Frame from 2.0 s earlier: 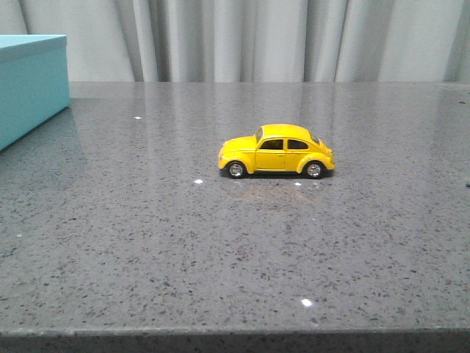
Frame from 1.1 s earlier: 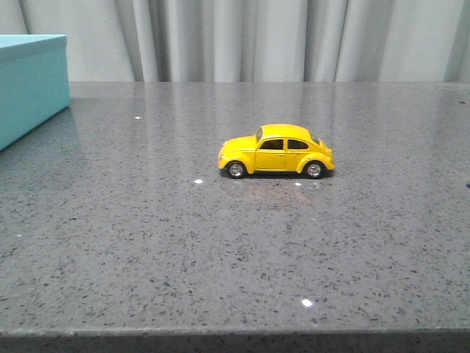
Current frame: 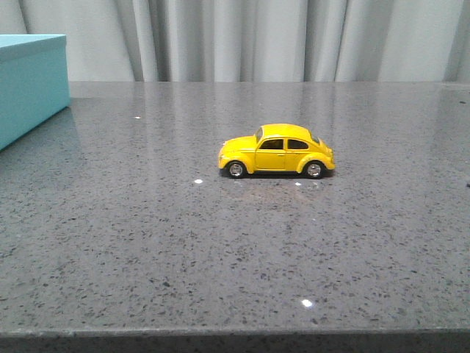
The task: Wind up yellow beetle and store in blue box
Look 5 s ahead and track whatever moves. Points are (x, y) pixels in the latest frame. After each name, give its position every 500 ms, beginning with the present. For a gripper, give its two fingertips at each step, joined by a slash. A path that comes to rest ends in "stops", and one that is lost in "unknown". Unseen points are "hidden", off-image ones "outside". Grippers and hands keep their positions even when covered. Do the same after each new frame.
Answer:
yellow toy beetle car: (276, 151) (276, 151) (276, 151) (276, 151) (276, 151) (276, 151) (278, 151) (286, 151) (334, 150) (392, 148) (449, 147)
robot's right gripper: outside outside outside outside (351, 45)/(405, 60) (256, 79)/(308, 91) (237, 119)/(287, 129) (244, 127)/(295, 134) (278, 130)/(329, 131) (323, 126)/(375, 127) (424, 128)/outside

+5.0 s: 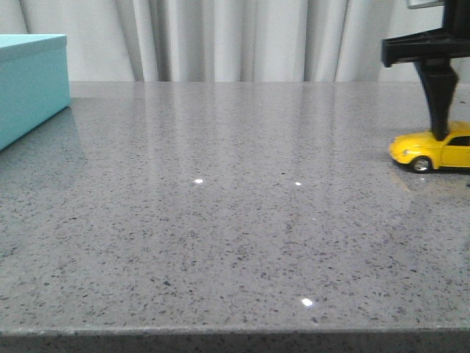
yellow toy beetle car: (449, 147) (396, 146) (323, 144) (218, 143) (114, 142) (51, 141) (51, 141) (53, 137) (60, 108) (67, 80) hidden
robot's left gripper: outside outside outside outside outside outside (80, 46)/(83, 69) (89, 113)/(89, 133) (91, 135)/(90, 151) (100, 95)/(100, 108) outside
robot's right gripper: (424, 128)/outside (422, 35)/outside outside outside outside outside stops

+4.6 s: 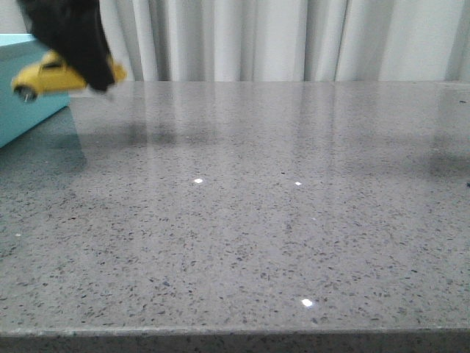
robot's left gripper: (104, 56)/(107, 69) outside outside outside outside outside outside outside stops

